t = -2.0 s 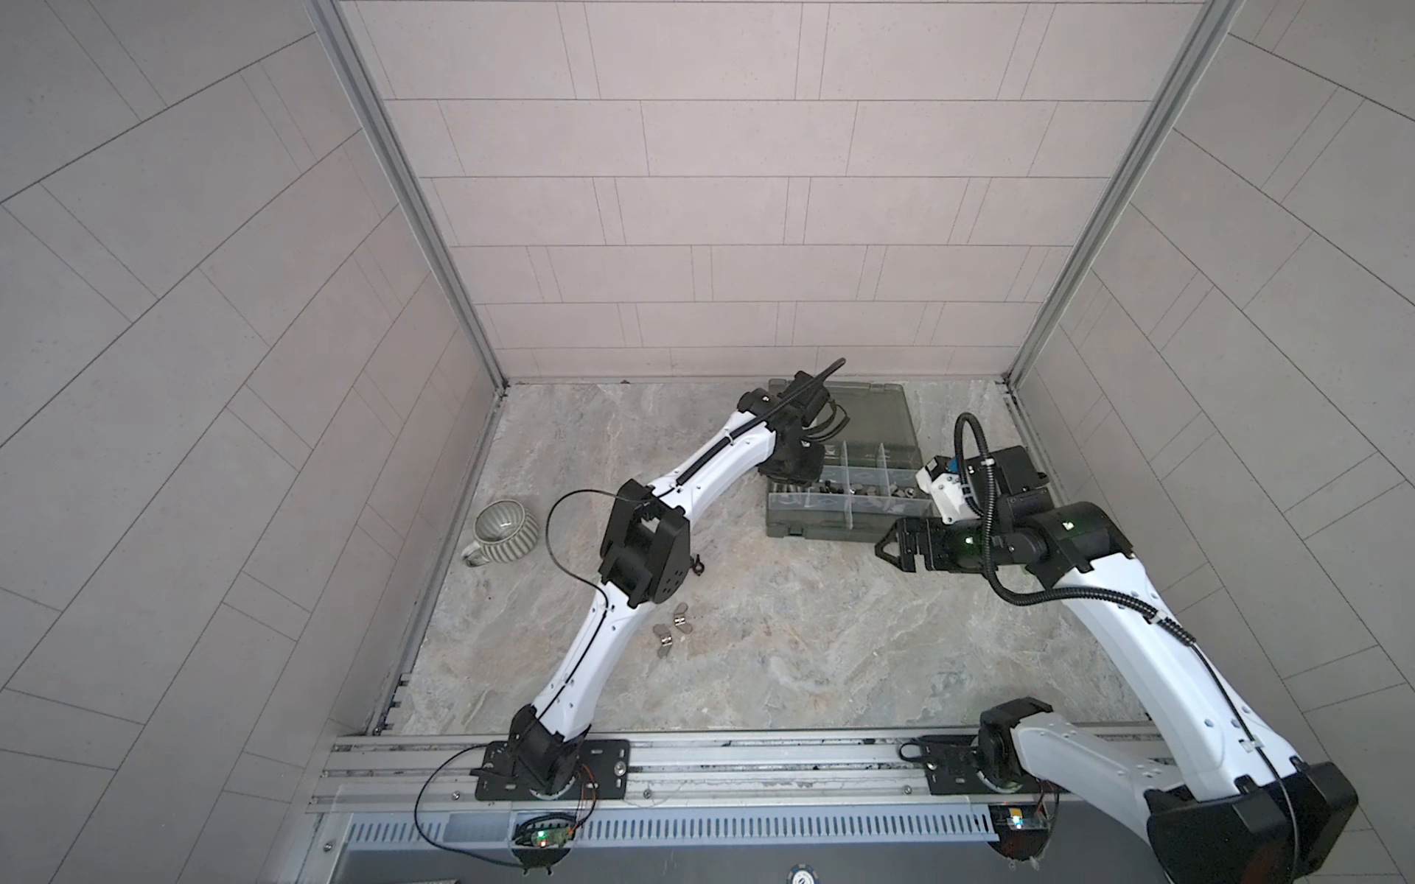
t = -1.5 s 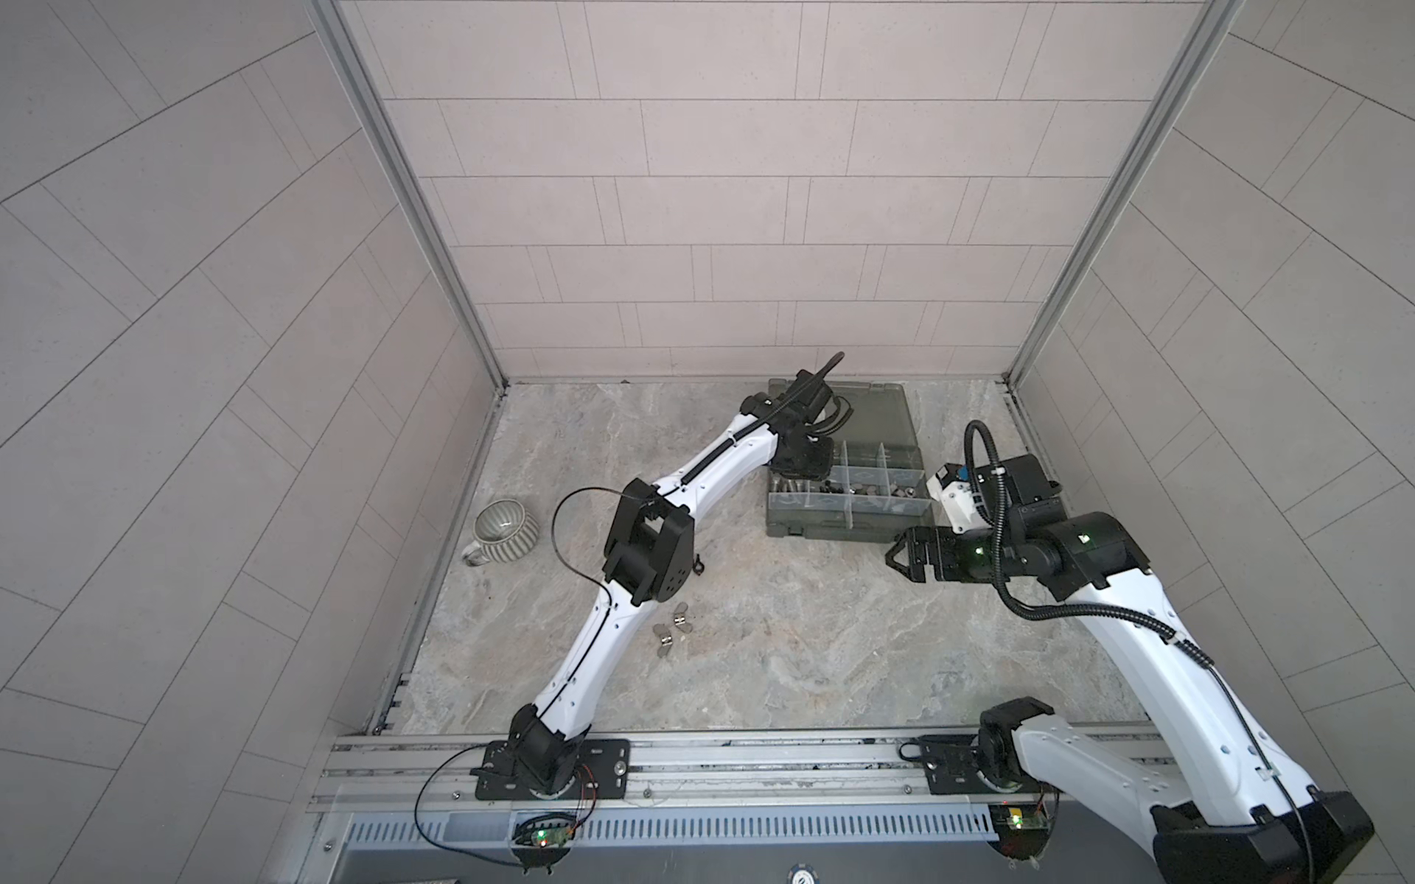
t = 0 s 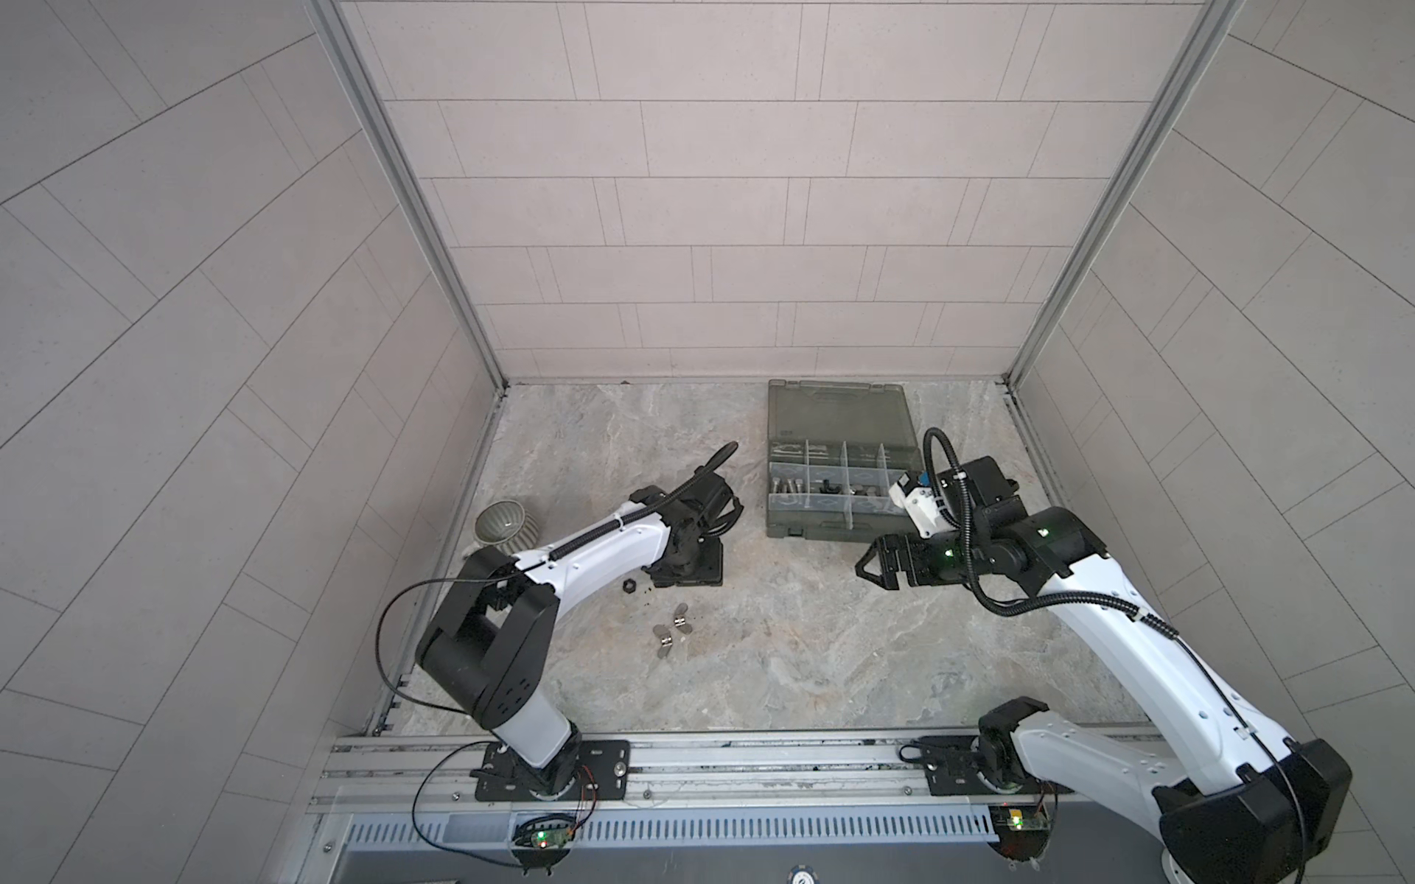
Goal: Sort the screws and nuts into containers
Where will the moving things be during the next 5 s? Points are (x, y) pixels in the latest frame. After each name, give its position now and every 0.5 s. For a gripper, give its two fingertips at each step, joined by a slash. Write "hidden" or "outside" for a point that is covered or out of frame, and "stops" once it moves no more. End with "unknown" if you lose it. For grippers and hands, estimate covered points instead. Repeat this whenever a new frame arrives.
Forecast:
right gripper: (856, 570)/(887, 588) (867, 578)/(898, 597) (869, 579)/(900, 599) (871, 577)/(902, 597) (871, 577)/(902, 597) (871, 577)/(902, 597) (872, 577)/(903, 597) (874, 578)/(905, 599) (877, 580)/(908, 603) stops

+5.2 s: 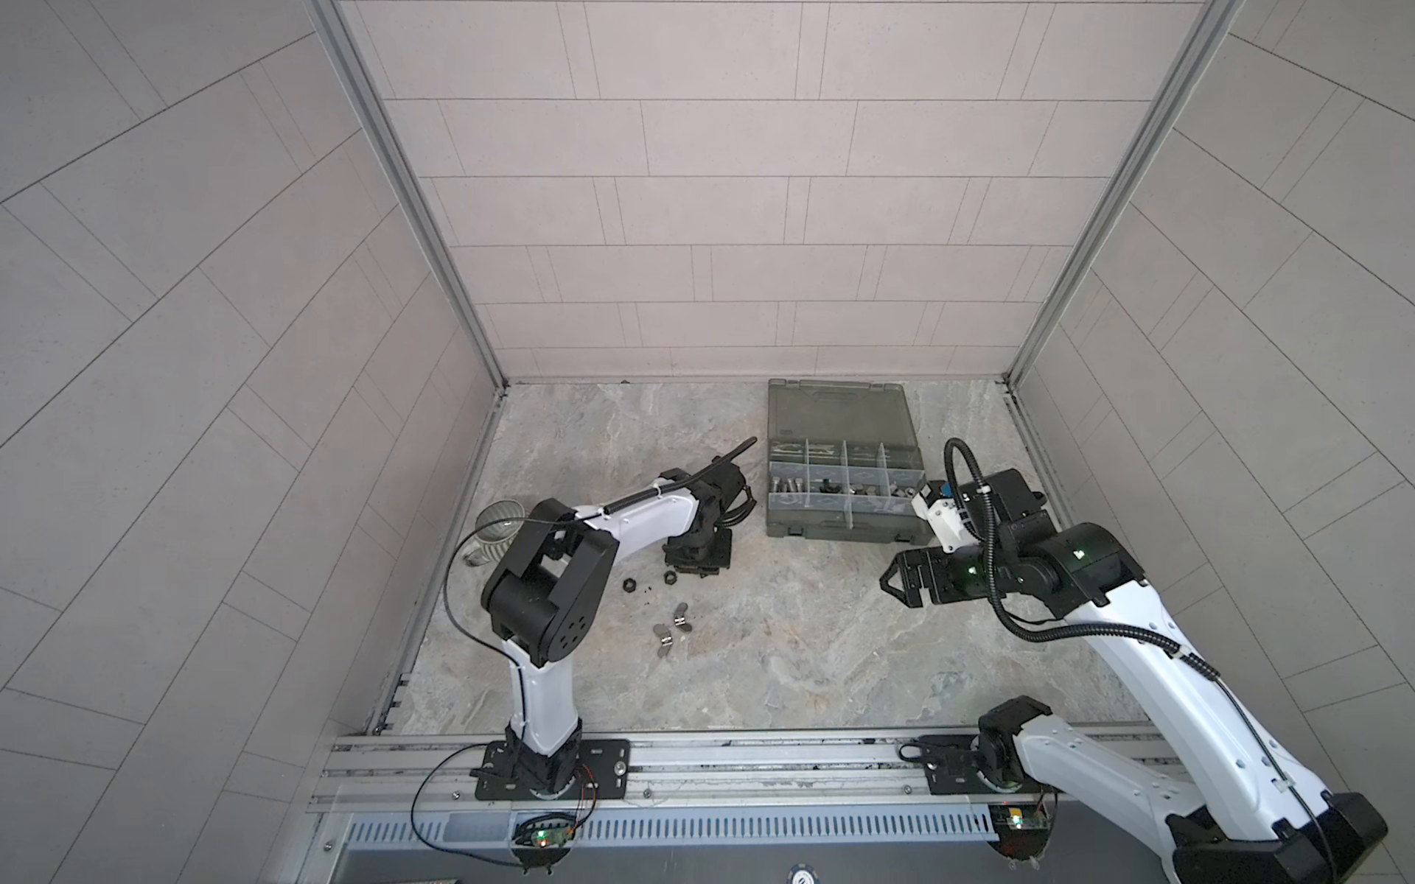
black hex nut: (703, 570) (714, 550) (729, 530) hidden hidden hidden hidden (827, 486) stops
left gripper: (696, 572)/(710, 570) (708, 550)/(721, 548) (722, 530)/(735, 528) (759, 496)/(772, 494) (796, 477)/(809, 475) (805, 477)/(818, 475) (811, 480)/(825, 477) (809, 480)/(834, 477) (758, 495)/(783, 495) (650, 617)/(679, 617) (656, 620)/(684, 618)
right gripper: (880, 583)/(911, 608) (878, 582)/(909, 604) (878, 579)/(909, 602) (883, 574)/(912, 598) (893, 566)/(920, 588) (902, 561)/(926, 581) (904, 561)/(929, 581) (906, 566)/(931, 586) (893, 559)/(920, 579) (851, 592)/(882, 612) (860, 600)/(895, 623)

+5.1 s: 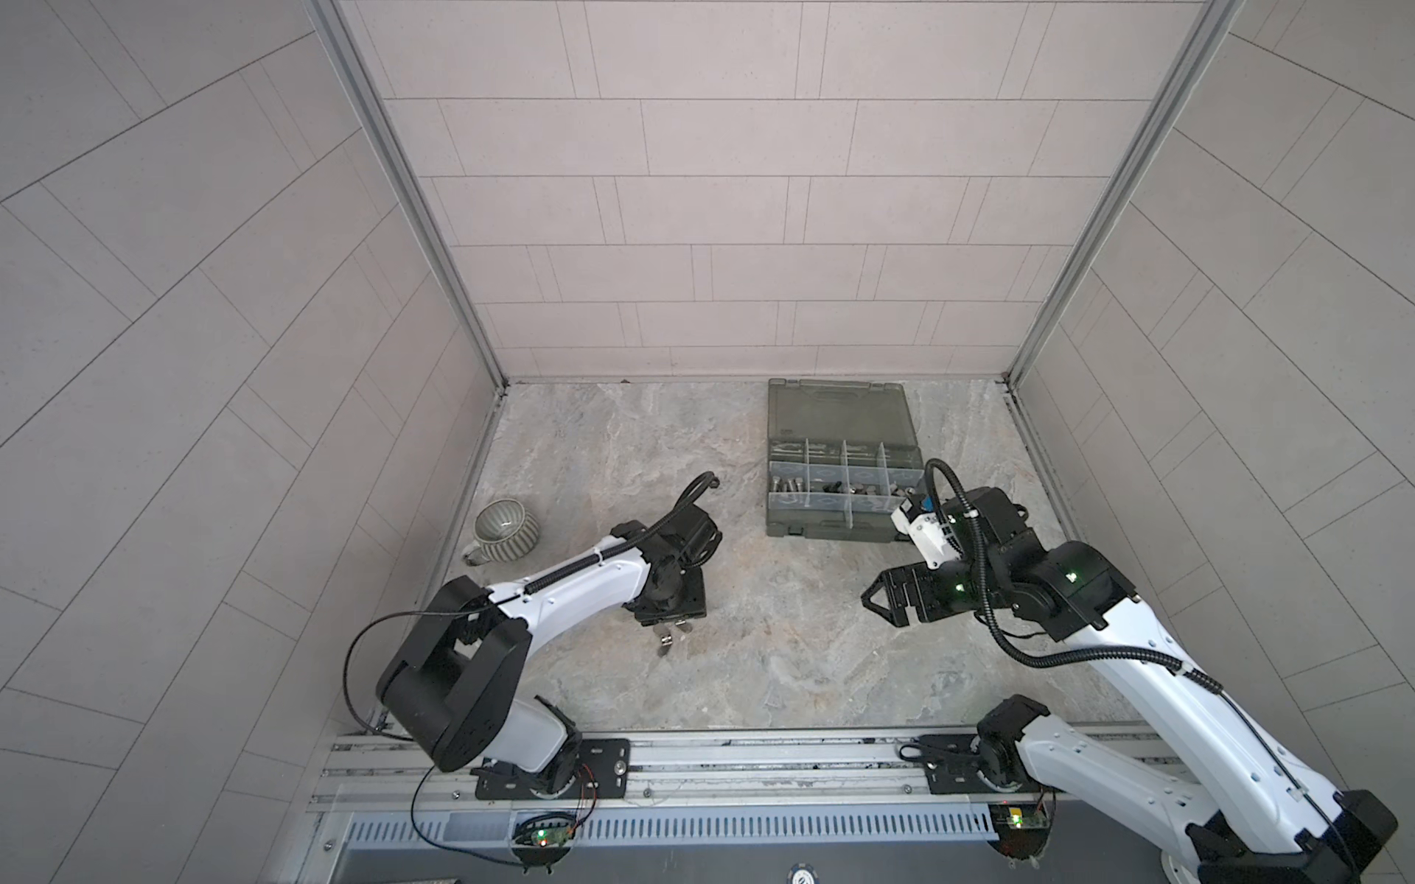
silver wing nut: (681, 619) (681, 619) (688, 616) (717, 581) (776, 526) (830, 498) (849, 492) (862, 488) (867, 491) hidden (867, 491)
left gripper: (657, 621)/(685, 619) (665, 625)/(692, 621) (680, 616)/(695, 613) (708, 580)/(723, 578) (767, 523)/(782, 521) (821, 496)/(837, 494) (838, 489)/(855, 486) (849, 484)/(867, 480) (851, 473)/(878, 466) (670, 499)/(694, 486) (602, 584)/(622, 571)
right gripper: (862, 601)/(898, 625) (867, 603)/(900, 628) (871, 603)/(904, 628) (878, 603)/(911, 628) (889, 601)/(921, 626) (900, 593)/(929, 620) (909, 586)/(933, 610) (915, 579)/(937, 601) (909, 572)/(931, 594) (818, 597)/(842, 617) (741, 630)/(759, 644)

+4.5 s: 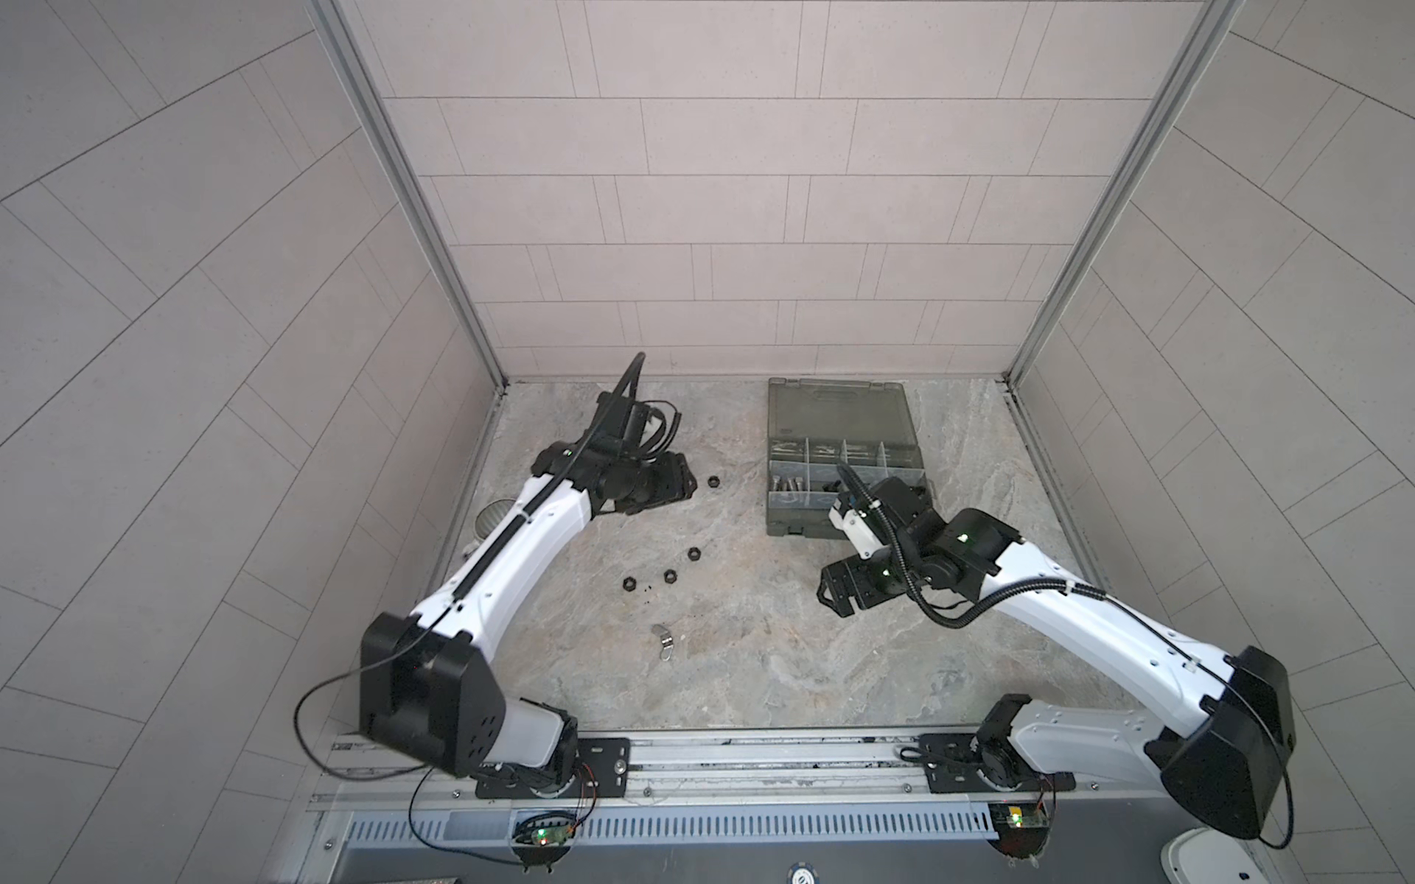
left gripper: (670, 499)/(694, 486) (602, 584)/(622, 571) (577, 631)/(597, 618) (566, 651)/(586, 638) (562, 651)/(582, 636) (567, 638)/(587, 625) (570, 632)/(590, 619) (581, 610)/(601, 599) (604, 568)/(626, 557) (637, 516)/(663, 504) (662, 481)/(689, 470)
right gripper: (818, 597)/(842, 617) (741, 630)/(759, 644) (683, 659)/(702, 673) (658, 662)/(676, 673) (651, 652)/(669, 663) (650, 642)/(665, 653) (654, 641)/(665, 650) (665, 648)/(677, 656) (721, 606)/(732, 614) (809, 513)/(820, 519) (855, 488)/(867, 489)

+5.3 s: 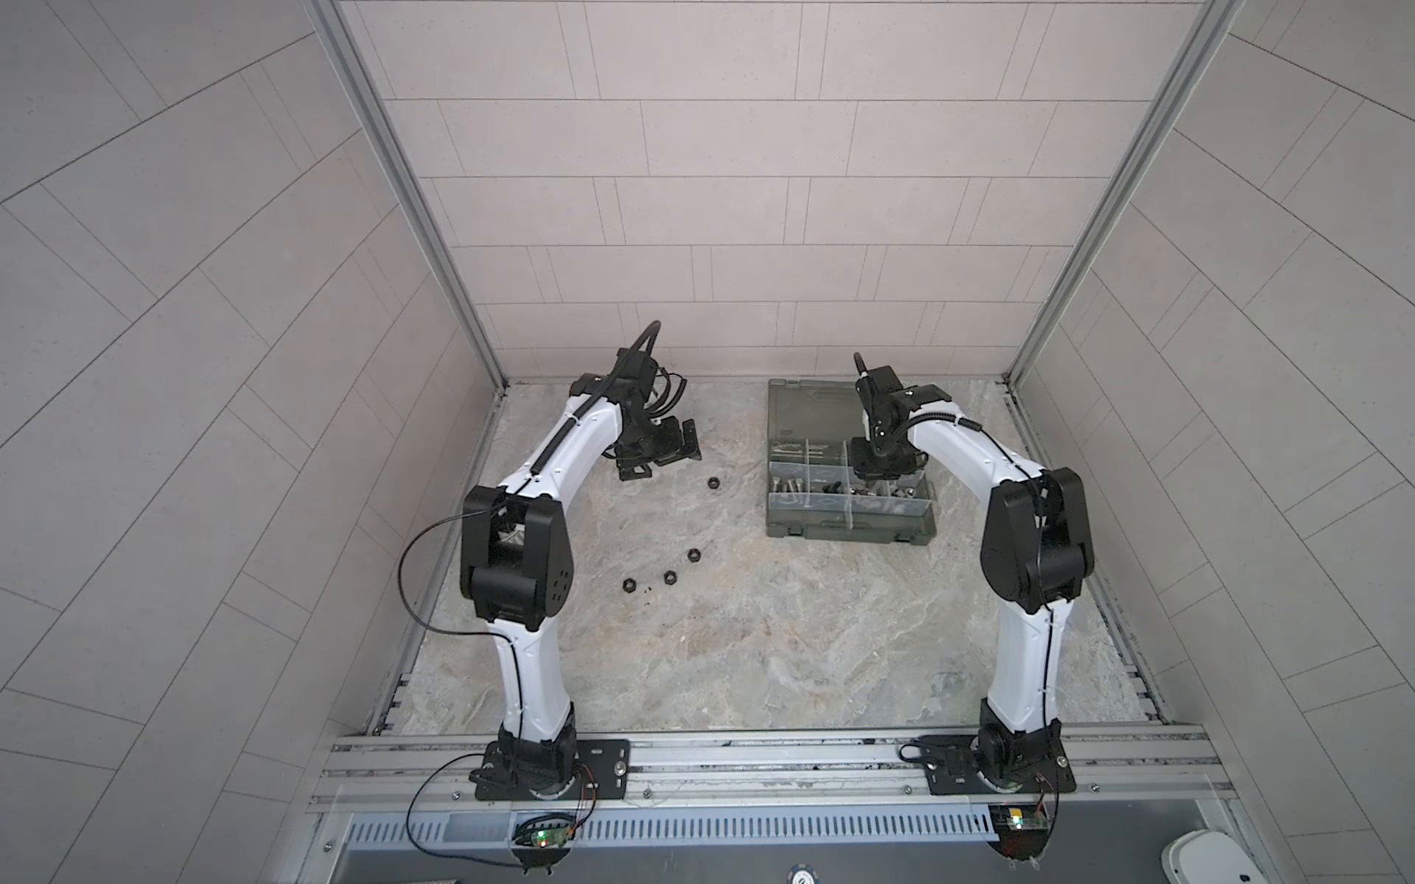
left gripper: (672, 464)/(701, 453) (674, 462)/(703, 451) (684, 476)/(727, 470) (692, 483)/(739, 482) (696, 482)/(734, 482) (702, 484)/(726, 484) (707, 484)/(721, 484) (710, 483)/(723, 483) (732, 481)/(745, 483) (777, 505)/(790, 509) (785, 509)/(798, 514)
right gripper: (867, 480)/(880, 480) (860, 480)/(887, 480) (849, 506)/(871, 511) (848, 528)/(868, 538) (854, 534)/(876, 547) (845, 521)/(865, 533) (838, 517)/(858, 528) (840, 520)/(860, 531) (854, 541)/(877, 555) (876, 568)/(903, 591) (897, 585)/(923, 611)

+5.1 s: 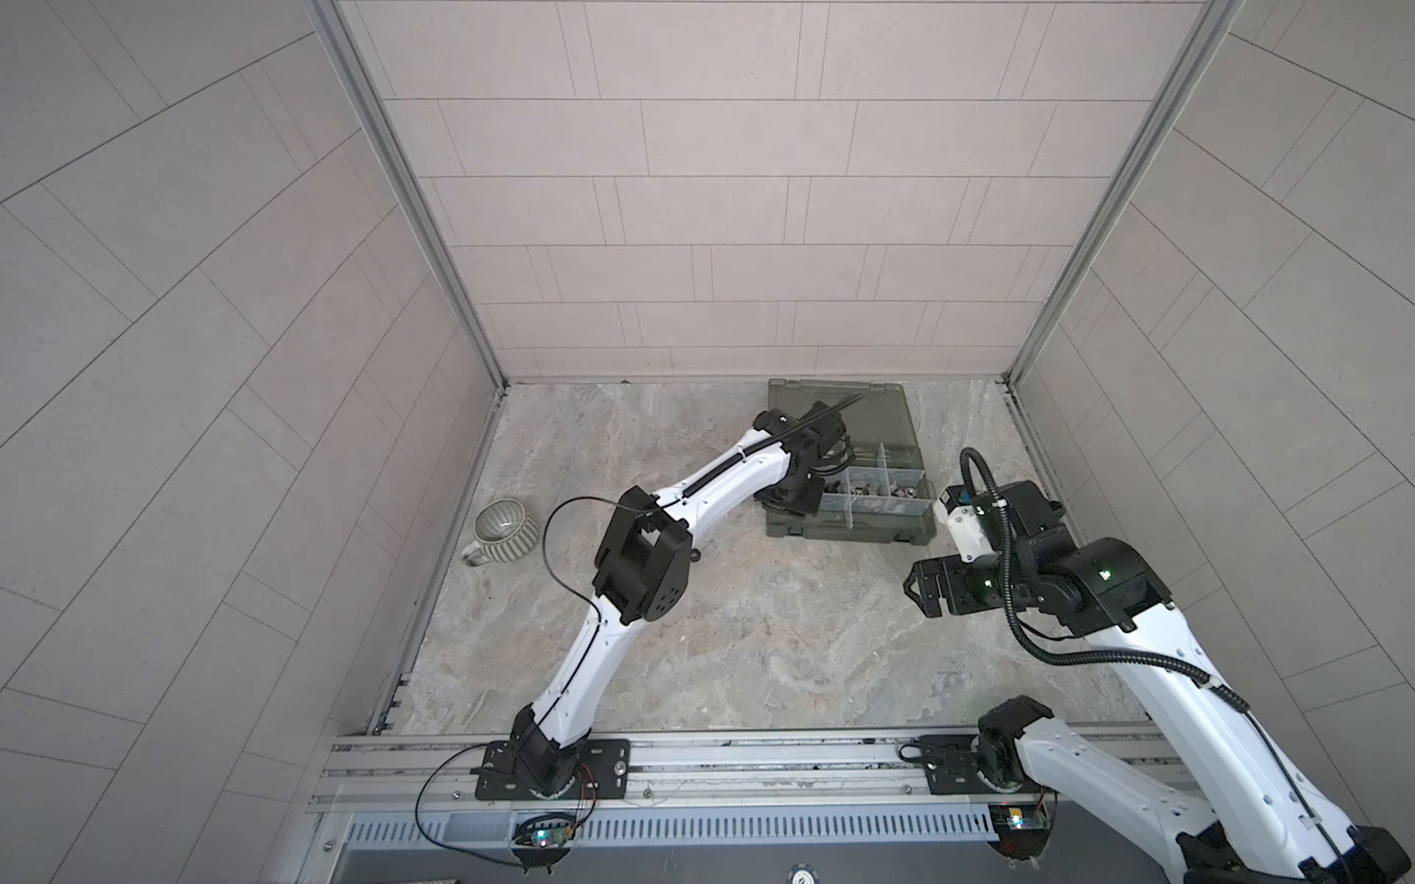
black hex nut: (694, 555) (694, 555) hidden (694, 555) (694, 555) (694, 555) (694, 555) hidden hidden hidden (794, 511)
left gripper: (787, 511)/(800, 515) (777, 511)/(798, 517) (692, 560)/(714, 565) (681, 558)/(705, 559) (682, 554)/(705, 554) (685, 555)/(704, 555) (690, 551)/(703, 551) (722, 504)/(736, 506) (776, 508)/(790, 510) (777, 509)/(797, 511) (695, 545)/(718, 547)
right gripper: (902, 590)/(929, 617) (900, 586)/(925, 611) (848, 586)/(876, 606) (817, 572)/(846, 592) (817, 567)/(845, 587) (819, 565)/(845, 585) (822, 564)/(848, 584) (844, 564)/(868, 586) (870, 566)/(895, 593) (887, 573)/(911, 599) (857, 579)/(883, 601)

